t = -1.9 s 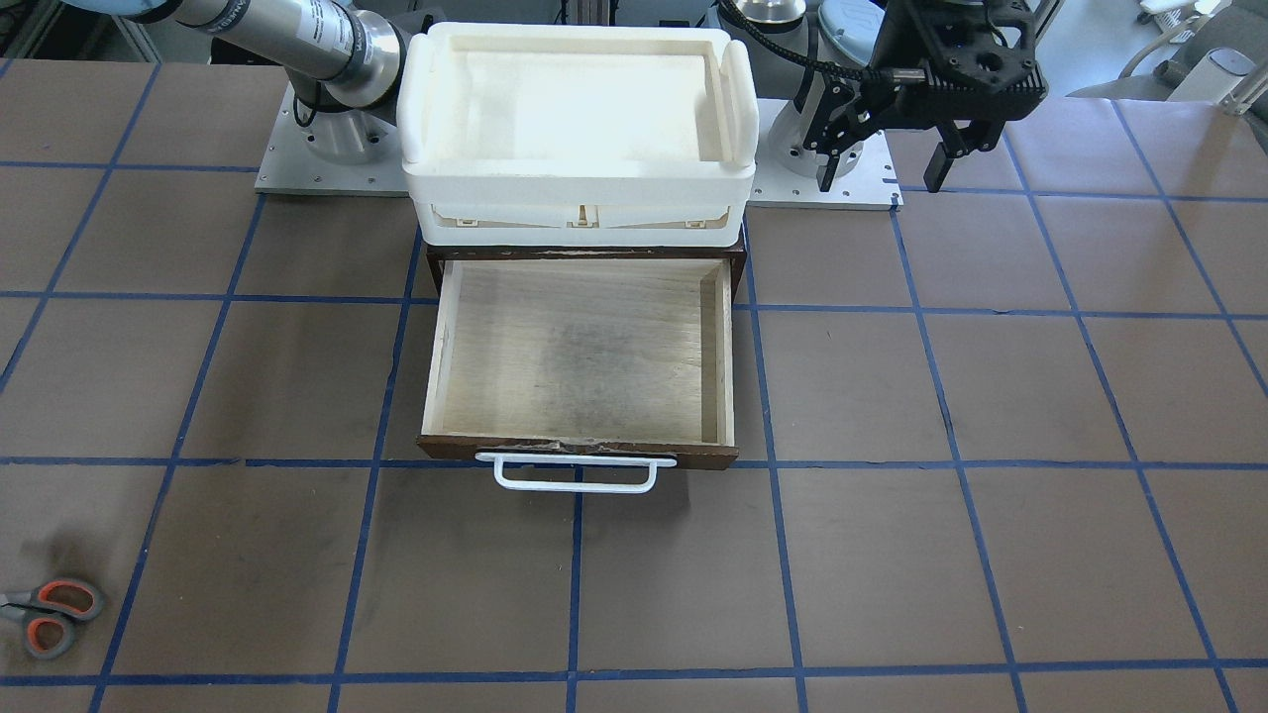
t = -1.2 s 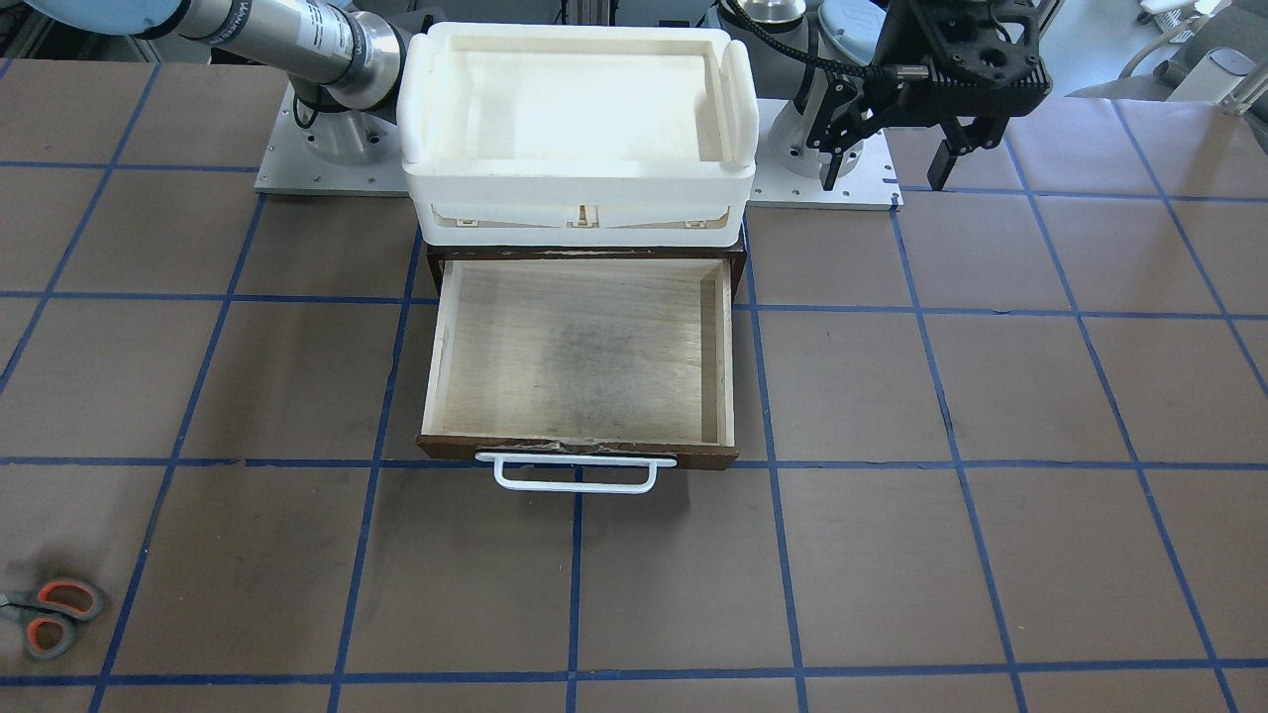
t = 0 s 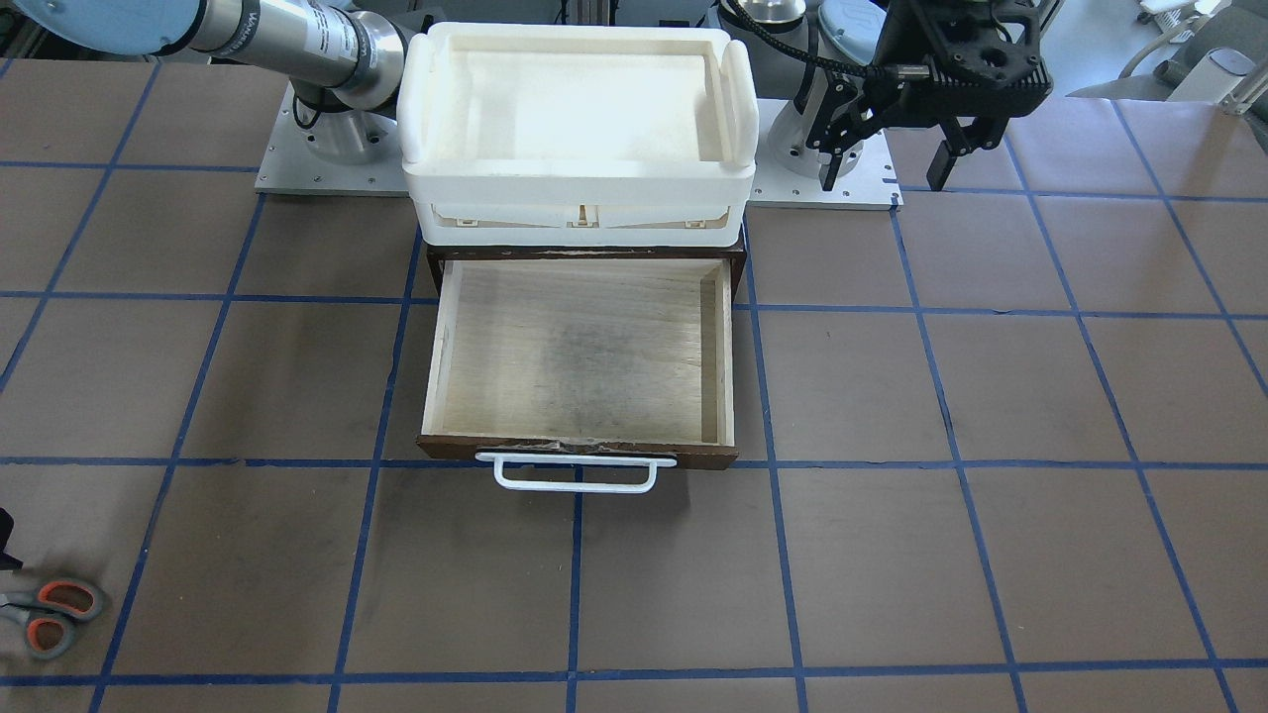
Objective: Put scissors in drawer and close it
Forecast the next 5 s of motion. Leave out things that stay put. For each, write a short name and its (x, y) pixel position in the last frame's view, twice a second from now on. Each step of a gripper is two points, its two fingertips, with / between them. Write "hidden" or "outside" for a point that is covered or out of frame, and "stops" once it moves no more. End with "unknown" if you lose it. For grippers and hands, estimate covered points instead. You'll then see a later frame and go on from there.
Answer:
orange-handled scissors: (28, 612) (24, 607) (20, 602) (8, 574) (75, 508) (180, 437) (331, 401) (431, 384) (509, 375) (587, 367) (590, 378)
left gripper: outside outside outside outside outside (72, 455)/(76, 441) (266, 414)/(270, 397) (390, 397)/(393, 379) (483, 389)/(485, 372) (576, 381)/(576, 365) (560, 385)/(565, 369)

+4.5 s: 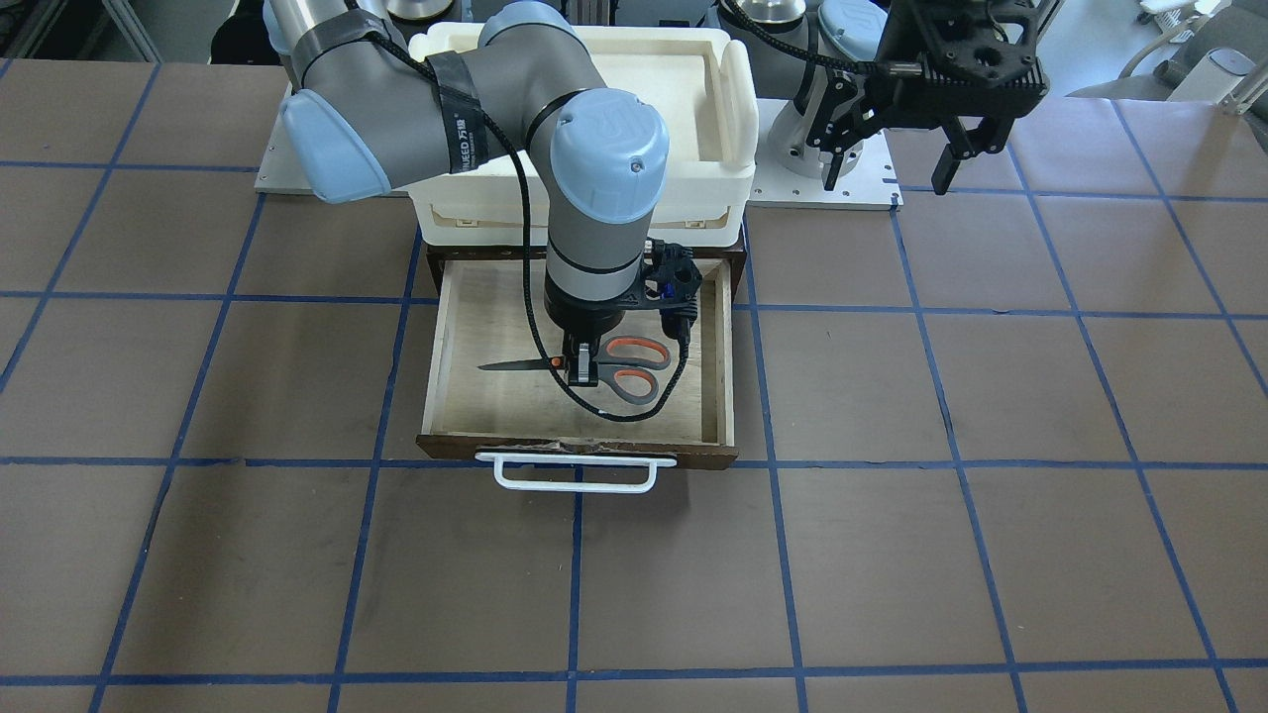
orange-handled scissors: (590, 366) (590, 378) (590, 390) stops
left gripper: (580, 380)/(580, 364) (559, 385)/(564, 369) (537, 389)/(548, 373) (435, 381)/(484, 367) (314, 370)/(408, 357) (232, 353)/(356, 344) (226, 324)/(348, 324) (221, 295)/(340, 304) stops
right gripper: (828, 190)/(937, 194) (828, 192)/(937, 196) (828, 194)/(937, 198) (826, 218)/(934, 222) (822, 248)/(930, 252) (806, 284)/(913, 289) (764, 333)/(871, 339) (722, 382)/(829, 390) (629, 455)/(723, 459) (599, 491)/(674, 494) (589, 517)/(644, 519)

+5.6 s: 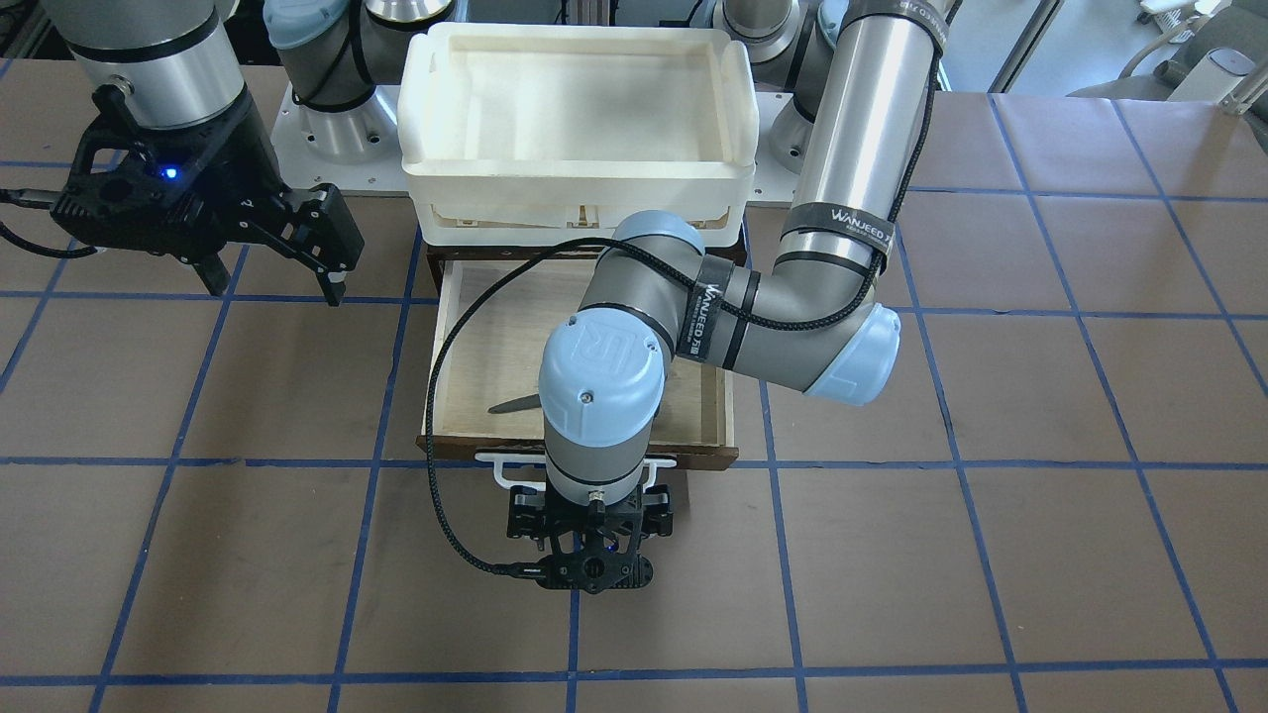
orange-handled scissors: (590, 392) (590, 392) (590, 392) (590, 392) (590, 392) (591, 391) (596, 381) (596, 364) (596, 349) hidden hidden
wooden drawer with white handle: (578, 364) (578, 364) (578, 364) (578, 364) (578, 364) (579, 364) (586, 351) (587, 336) (588, 320) (588, 295) (587, 271)
left gripper: (218, 293)/(333, 305) (217, 293)/(332, 303) (216, 293)/(331, 302) (217, 291)/(332, 299) (218, 286)/(335, 295) (220, 281)/(337, 291) (224, 281)/(341, 291) (228, 277)/(344, 285) stops
right gripper: (577, 549)/(606, 549) (577, 555)/(607, 555) (578, 561)/(608, 561) (578, 562)/(608, 562) (578, 557)/(607, 557) (578, 551)/(606, 551) (577, 531)/(604, 531) (579, 509)/(606, 509) (581, 485)/(609, 485) (586, 440)/(614, 440) (592, 395)/(619, 395)

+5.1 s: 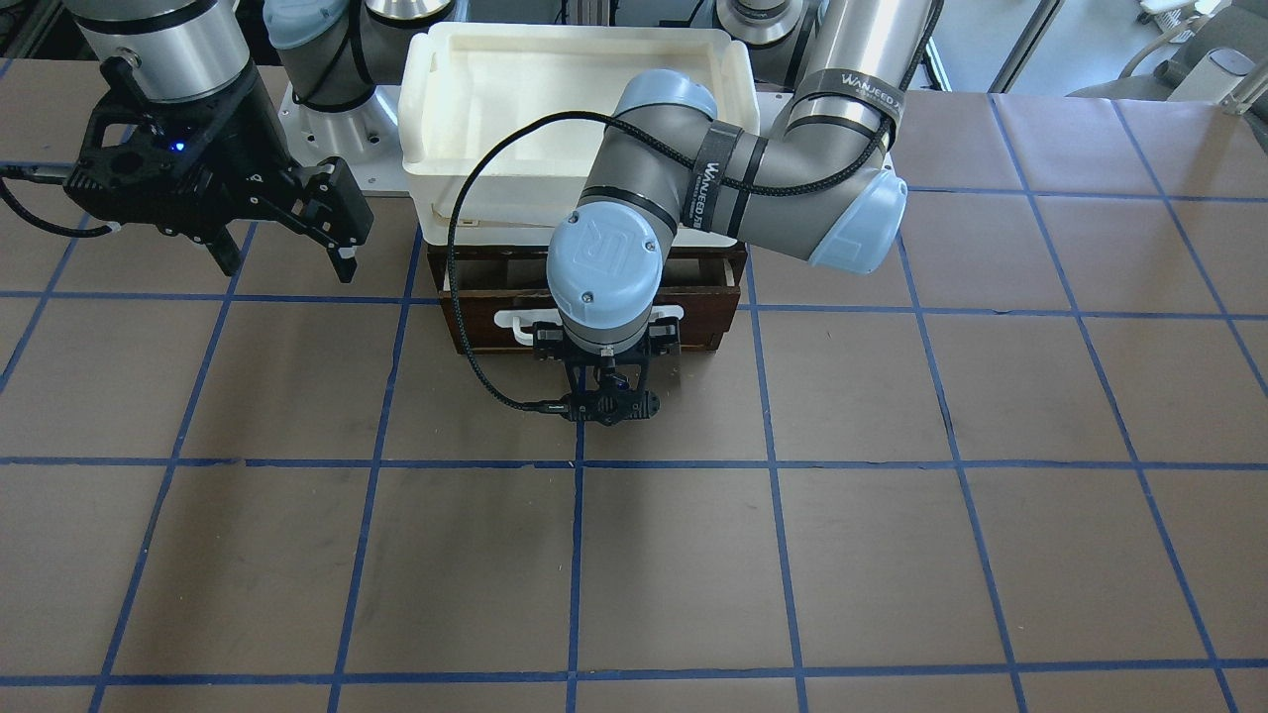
right gripper: (592, 388)/(620, 388) (596, 376)/(623, 376) (598, 366)/(628, 366) (591, 380)/(651, 381) (585, 381)/(673, 384) (592, 315)/(695, 322) (614, 265)/(729, 274) (686, 264)/(799, 268) (759, 262)/(870, 262) (805, 267)/(916, 264) (827, 280)/(936, 274)

